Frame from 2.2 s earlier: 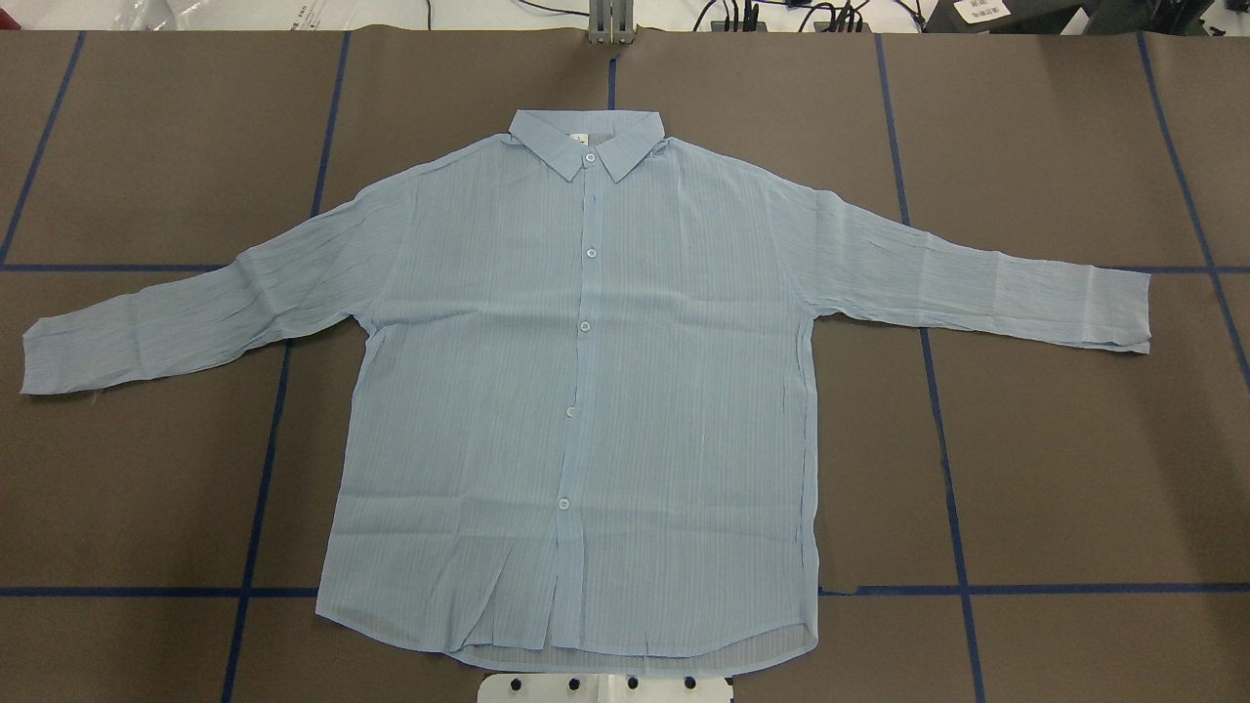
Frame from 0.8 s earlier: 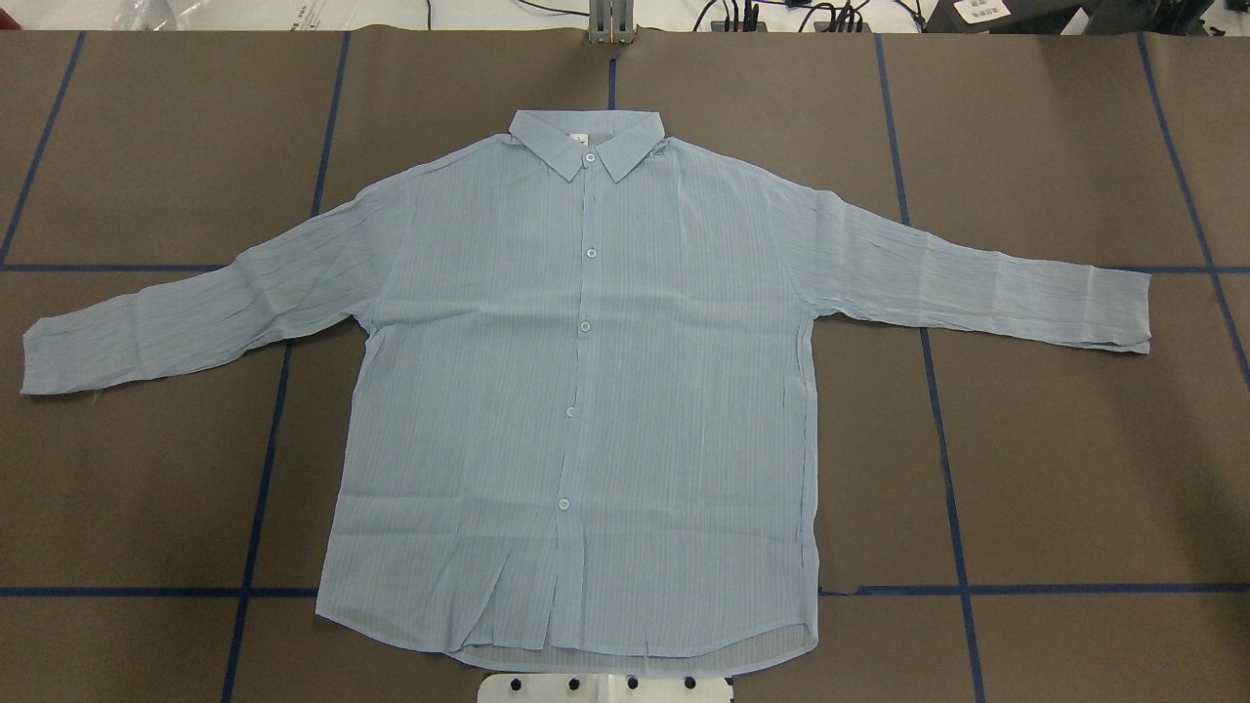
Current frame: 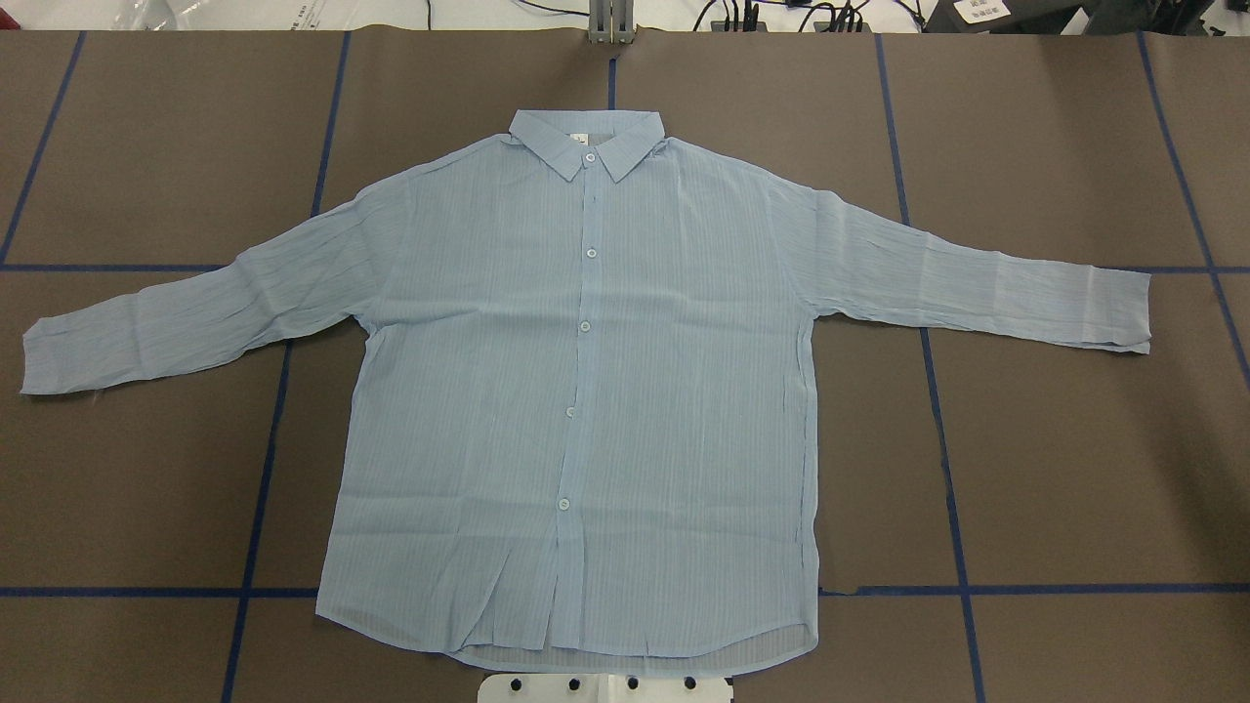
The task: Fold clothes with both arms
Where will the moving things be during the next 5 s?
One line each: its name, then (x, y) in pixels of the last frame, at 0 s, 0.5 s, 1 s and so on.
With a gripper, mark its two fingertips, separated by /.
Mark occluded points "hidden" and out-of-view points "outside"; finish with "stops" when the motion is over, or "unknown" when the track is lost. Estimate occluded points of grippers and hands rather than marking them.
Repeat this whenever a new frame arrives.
light blue button-up shirt: (582, 381) (582, 381) (582, 381) (582, 381) (582, 381) (582, 380) (580, 379) (579, 377) (571, 379) (559, 383) (546, 386)
robot's right gripper: outside (1179, 244)/(1241, 230) (1138, 261)/(1194, 249) (1120, 276)/(1169, 264) (1117, 288)/(1159, 278) (1127, 286)/(1143, 282) (1133, 274)/(1133, 274) (1110, 224)/(1110, 224) (1011, 180)/(1011, 180) (799, 167)/(799, 167) (635, 135)/(635, 135)

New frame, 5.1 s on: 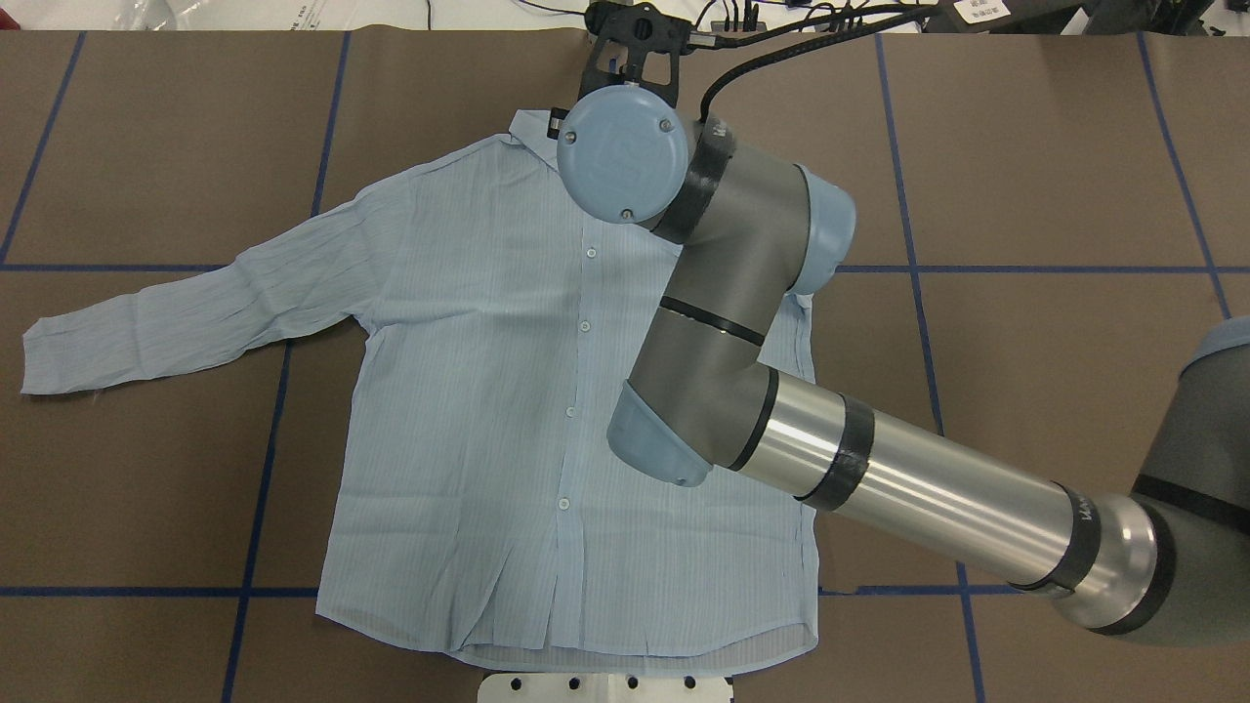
robot's left gripper: outside outside outside outside outside outside outside/(3, 296) outside (3, 366)/(55, 377) (17, 381)/(66, 392) (27, 387)/(70, 397)
robot's right gripper: (616, 135)/(617, 136) (523, 177)/(523, 177) (463, 192)/(478, 194) (407, 174)/(484, 184) (473, 133)/(554, 143) (698, 106)/(780, 105) (958, 117)/(1035, 102) (1092, 162)/(1172, 147) (1105, 171)/(1185, 156) stops

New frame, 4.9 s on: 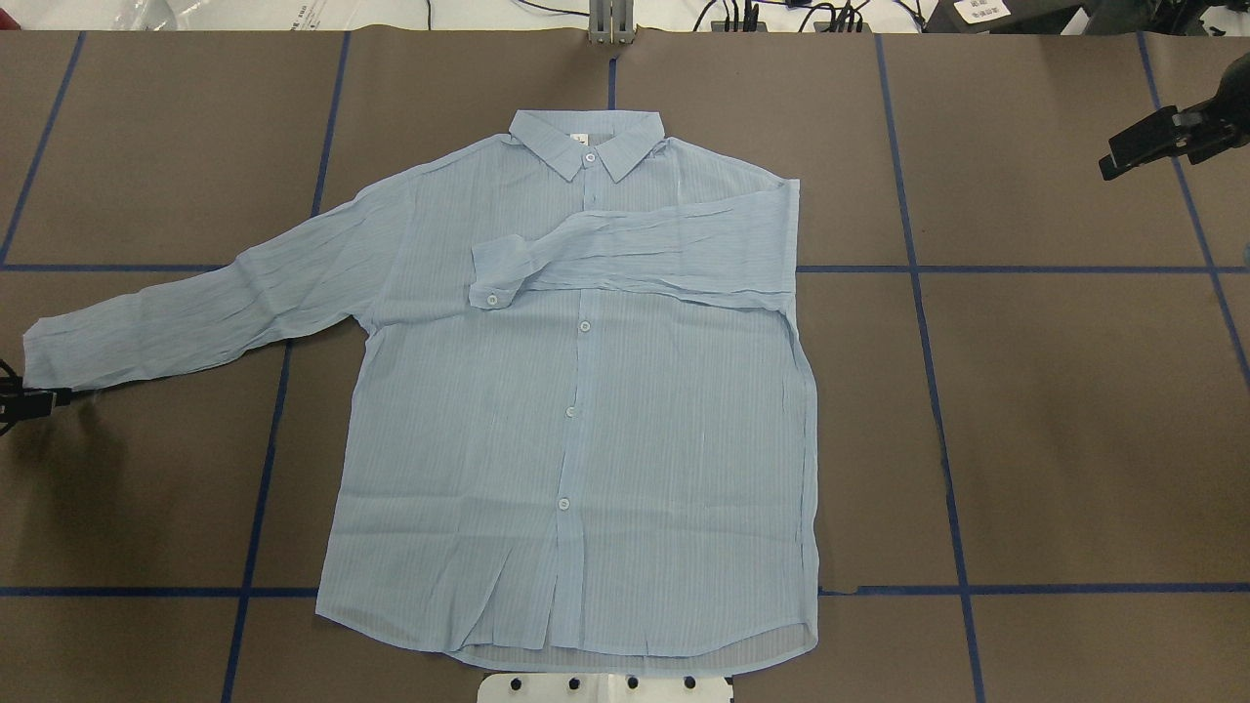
light blue button-up shirt: (537, 391) (538, 391) (539, 391) (545, 391) (555, 391) (567, 393) (577, 396) stops
robot's left gripper: (25, 386)/(70, 397) (39, 391)/(66, 397) (59, 392)/(59, 392) (104, 351)/(104, 351) (213, 274)/(213, 274) (394, 192)/(394, 192) (562, 161)/(562, 161) (642, 194)/(643, 194) (679, 274)/(680, 274) (661, 290)/(706, 297) (605, 270)/(670, 279)
robot's right gripper: (1105, 171)/(1185, 156) (1105, 170)/(1185, 155) (1105, 170)/(1185, 154) (1104, 170)/(1185, 155) (1103, 170)/(1183, 155) (1103, 169)/(1183, 154) (1103, 168)/(1183, 153) (1102, 168)/(1183, 154) (1102, 168)/(1183, 153) (1101, 167)/(1181, 152) (1039, 156)/(1120, 147)

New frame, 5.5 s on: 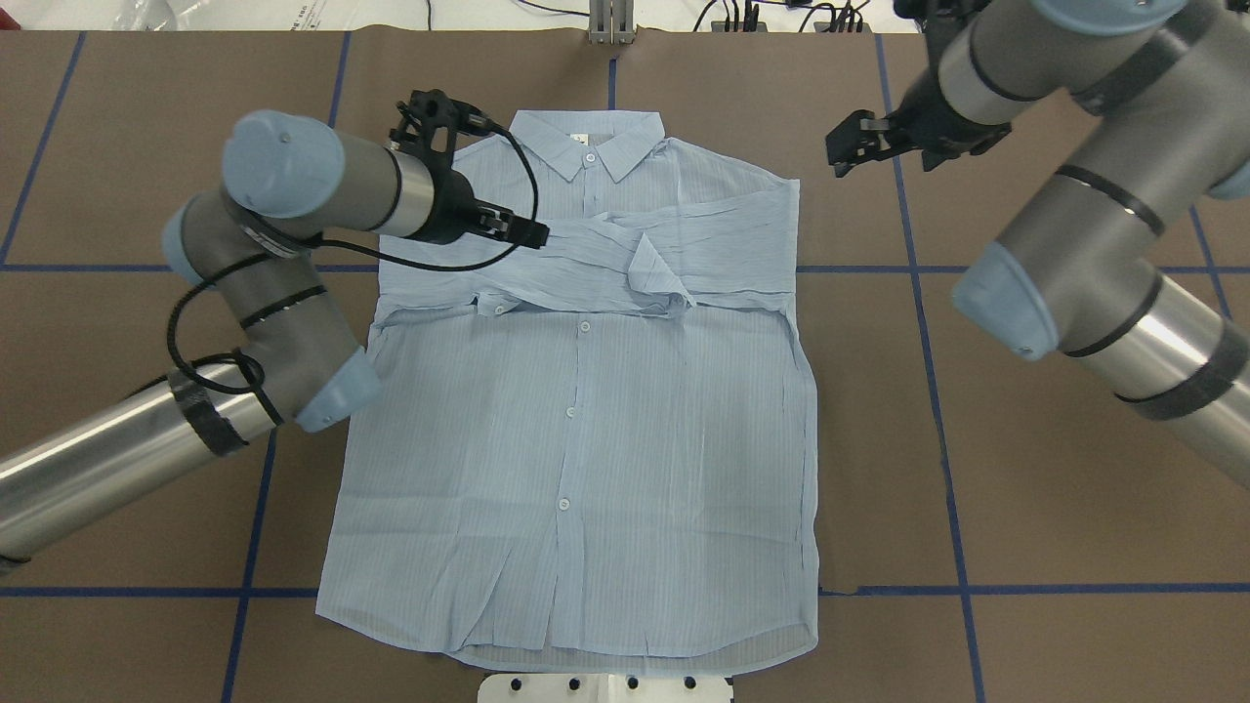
robot's left gripper: (491, 217)/(549, 237) (326, 159)/(374, 195) (249, 146)/(293, 188) (246, 144)/(290, 187) (247, 144)/(291, 186) (248, 143)/(292, 185) (244, 156)/(294, 189) (266, 281)/(324, 295) (285, 409)/(347, 416) (293, 523)/(359, 523) (297, 573)/(357, 569)
robot's right gripper: (843, 169)/(923, 163) (688, 171)/(765, 166) (608, 218)/(678, 205) (613, 248)/(677, 230) (639, 261)/(700, 238) (674, 243)/(734, 212) (740, 213)/(811, 183) (795, 276)/(880, 264) (774, 373)/(858, 376) (771, 448)/(855, 457) (769, 458)/(853, 467)

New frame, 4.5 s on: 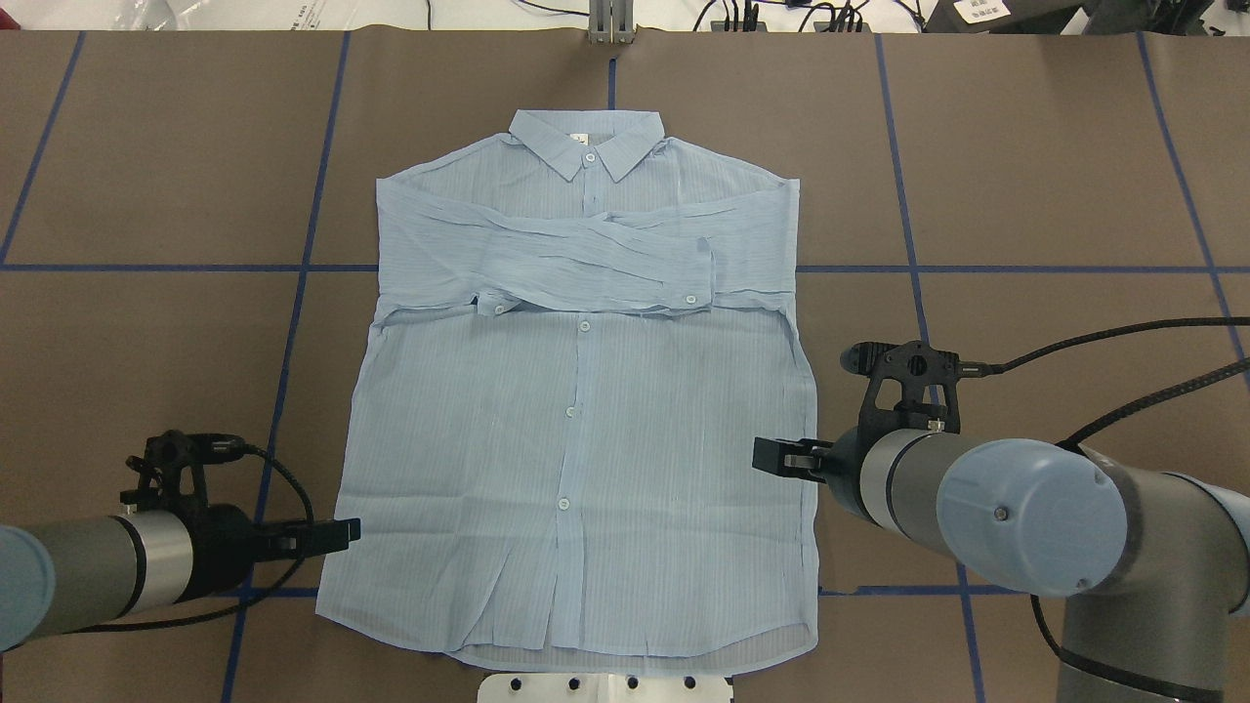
robot's left gripper: (293, 525)/(359, 525) (297, 573)/(357, 570) (315, 591)/(348, 590) (313, 600)/(345, 599) (326, 610)/(343, 609) (346, 612)/(346, 612) stops
robot's right gripper: (771, 449)/(855, 458) (769, 458)/(853, 467) (767, 465)/(851, 473) (764, 473)/(849, 480) (764, 476)/(848, 483) (766, 493)/(849, 502) (777, 554)/(852, 563) (805, 604)/(838, 607) (799, 613)/(833, 615) (799, 622)/(829, 623) (807, 623)/(807, 623)

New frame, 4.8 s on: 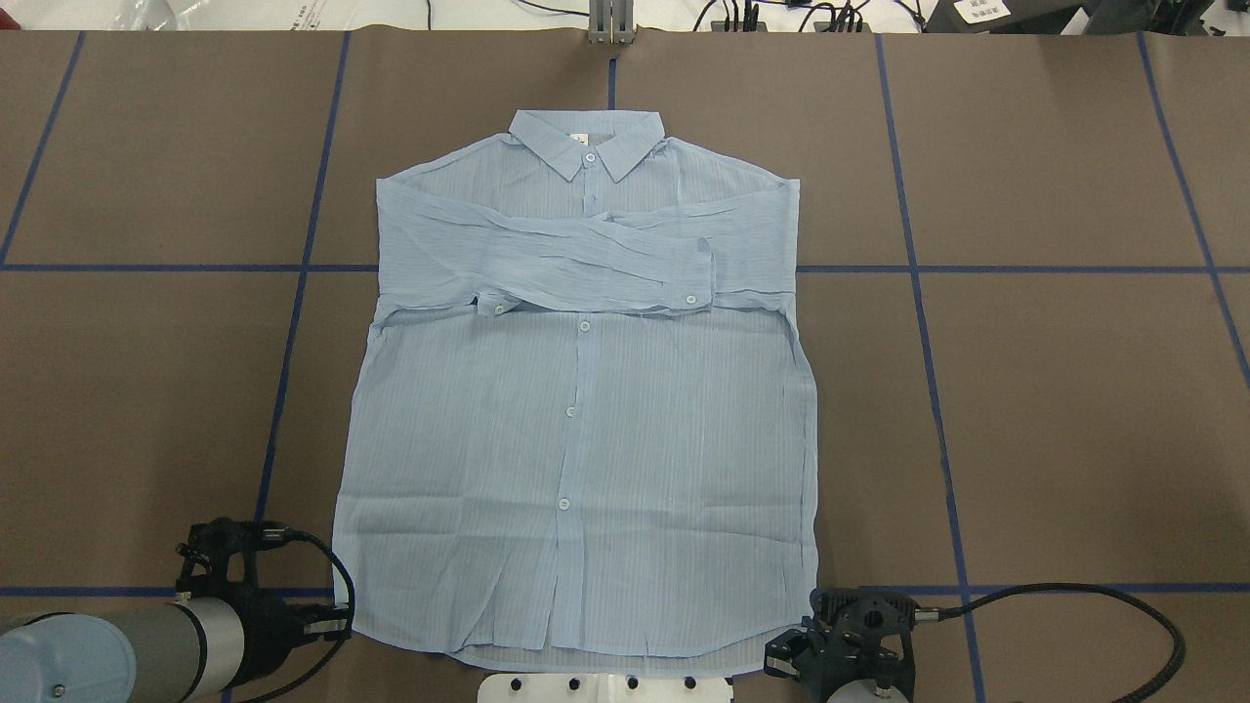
light blue button-up shirt: (580, 400) (586, 408) (599, 451) (598, 484) (598, 465) (597, 426) (596, 386) (596, 351) stops
robot's left gripper: (349, 611)/(349, 611) (362, 612)/(362, 612) (347, 650)/(348, 650) outside (367, 538)/(367, 538) (399, 379)/(399, 379) (399, 281)/(399, 281) (387, 230)/(387, 230) (385, 238)/(386, 238) (389, 241)/(389, 241) (385, 239)/(405, 242)
robot's right gripper: (803, 624)/(812, 624) (815, 617)/(815, 617) (892, 639)/(892, 639) (919, 668)/(920, 668) (842, 556)/(842, 556) (804, 402)/(805, 402) (761, 292)/(762, 292) (793, 244)/(793, 244) (798, 251)/(798, 251) (797, 244)/(798, 244) (790, 244)/(810, 245)

